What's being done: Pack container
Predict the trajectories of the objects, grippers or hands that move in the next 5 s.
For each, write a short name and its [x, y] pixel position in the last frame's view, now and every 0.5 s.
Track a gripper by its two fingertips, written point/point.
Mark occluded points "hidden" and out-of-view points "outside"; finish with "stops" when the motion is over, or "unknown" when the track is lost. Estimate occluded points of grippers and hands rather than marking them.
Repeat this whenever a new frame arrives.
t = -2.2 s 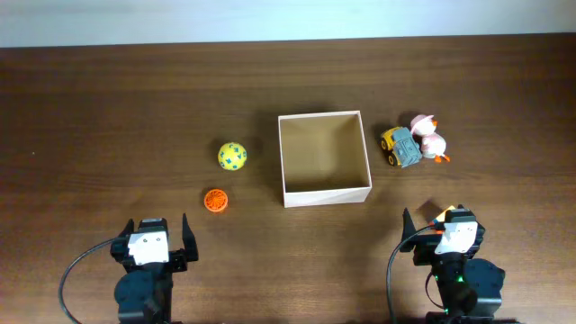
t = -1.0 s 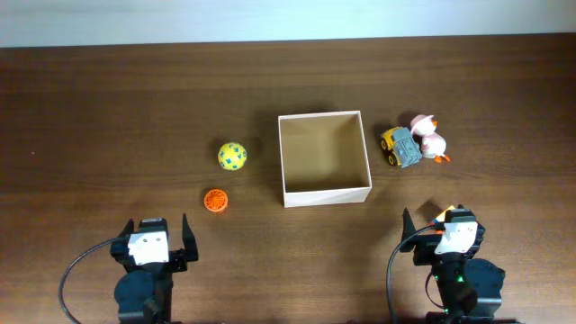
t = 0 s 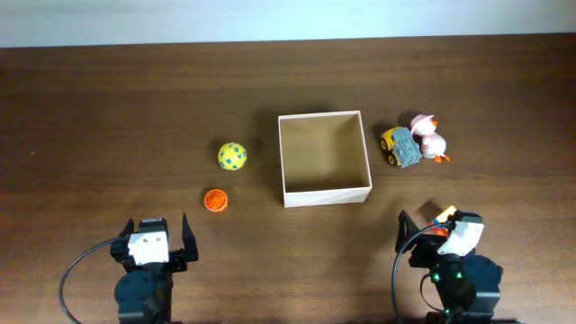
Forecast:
robot's right gripper: [403, 213]/[444, 217] [409, 187]/[456, 187] [392, 161]/[432, 159] [388, 149]/[426, 139] [385, 140]/[421, 129] [381, 150]/[413, 142] [386, 152]/[406, 148] [387, 151]/[405, 147] [396, 120]/[416, 116] [400, 99]/[426, 93] [385, 123]/[414, 119]

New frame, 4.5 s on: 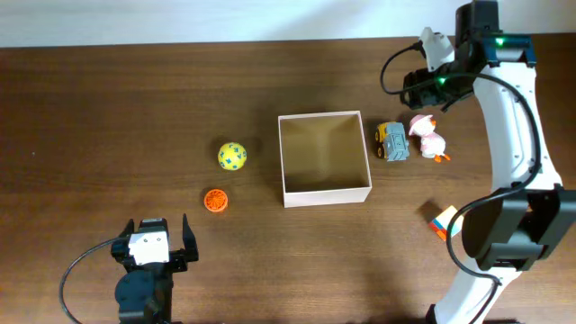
yellow and grey toy truck: [392, 141] [392, 141] [392, 141] [392, 141] [393, 141] [394, 138] [396, 136] [371, 130] [340, 122] [314, 120] [302, 127]
robot's right gripper: [400, 99]/[426, 93] [385, 123]/[414, 119] [381, 138]/[409, 135] [374, 141]/[409, 138] [376, 145]/[403, 143] [380, 144]/[398, 143] [382, 144]/[400, 144] [393, 122]/[413, 121] [348, 115]/[366, 110] [289, 130]/[306, 120] [292, 124]/[314, 118]

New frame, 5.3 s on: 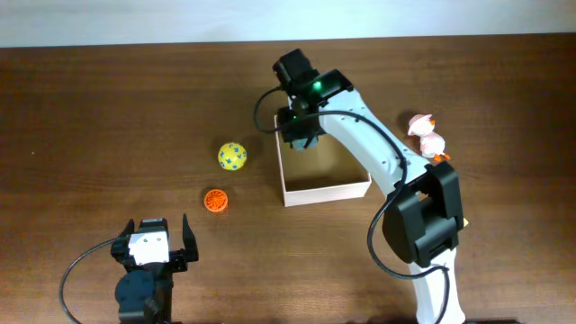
yellow and grey toy truck: [300, 131] [295, 137] [290, 143] [284, 148] [279, 162] [286, 162] [296, 158] [303, 155] [302, 154] [301, 152] [300, 147]
open white cardboard box: [322, 157] [318, 156] [314, 155] [310, 155] [303, 156] [309, 154] [318, 152] [326, 150] [325, 149] [324, 148] [325, 143]
robot's right gripper: [287, 132]/[308, 128] [280, 134]/[301, 129] [281, 136]/[302, 131] [272, 152]/[292, 145] [263, 153]/[295, 142] [285, 147]/[310, 139] [297, 141]/[320, 135] [292, 136]/[315, 132] [282, 121]/[306, 121] [281, 117]/[305, 118] [283, 103]/[307, 107]

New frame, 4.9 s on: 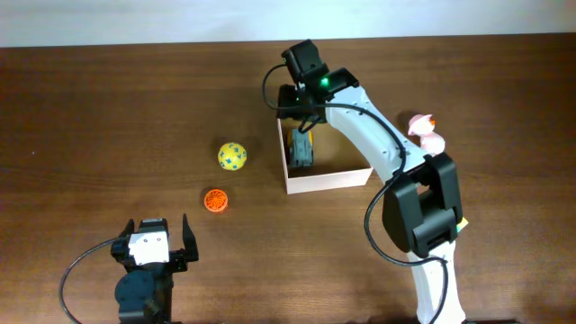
pink toy duck: [428, 138] [428, 138] [428, 138] [428, 138] [428, 138] [428, 138] [428, 137] [427, 136] [415, 125] [386, 100] [365, 103]
robot's right gripper: [283, 106]/[306, 110] [285, 96]/[309, 102] [296, 85]/[324, 87] [397, 84]/[435, 86] [409, 128]/[443, 126] [405, 136]/[436, 134] [421, 143]/[440, 143] [428, 143]/[432, 143] [431, 128]/[435, 128] [408, 97]/[413, 97] [350, 97]/[355, 96]

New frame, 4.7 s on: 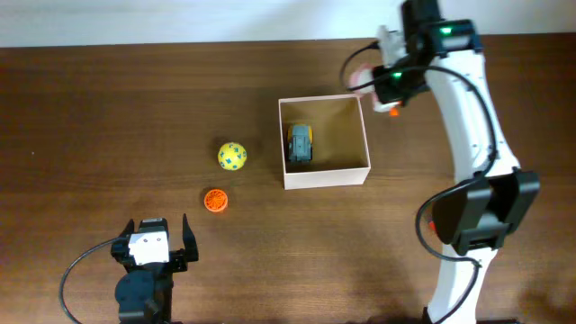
pink toy duck: [374, 90] [359, 112] [343, 133] [331, 150] stops
robot's left gripper: [134, 221]/[183, 216] [134, 221]/[183, 216] [134, 221]/[183, 216] [134, 221]/[183, 216] [134, 221]/[183, 216] [134, 221]/[183, 216] [134, 221]/[183, 216] [132, 192]/[185, 193] [162, 103]/[207, 110] [187, 149]/[224, 150] [195, 169]/[234, 167]
robot's right gripper: [374, 95]/[379, 94] [340, 110]/[344, 109] [330, 130]/[348, 124] [322, 120]/[349, 111] [380, 60]/[424, 60] [408, 90]/[450, 100] stops

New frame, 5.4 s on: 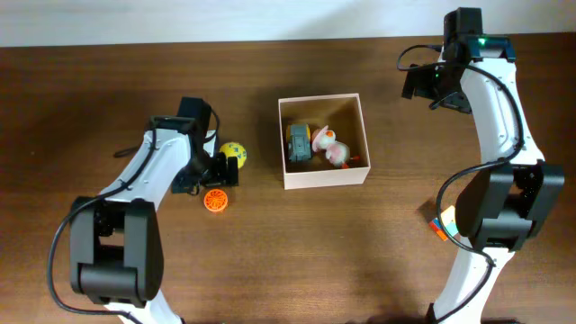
round orange lattice toy: [215, 200] [215, 200] [215, 200] [216, 200] [219, 197] [219, 186] hidden hidden hidden [345, 112] [350, 122]
robot's left gripper: [195, 190]/[234, 184] [193, 198]/[232, 192] [200, 207]/[239, 202] [207, 204]/[235, 201] [210, 204]/[231, 202] [212, 178]/[233, 176] [254, 116]/[275, 122] [318, 101]/[338, 114] [329, 92]/[346, 104] [332, 107]/[349, 118] [338, 112]/[361, 130]

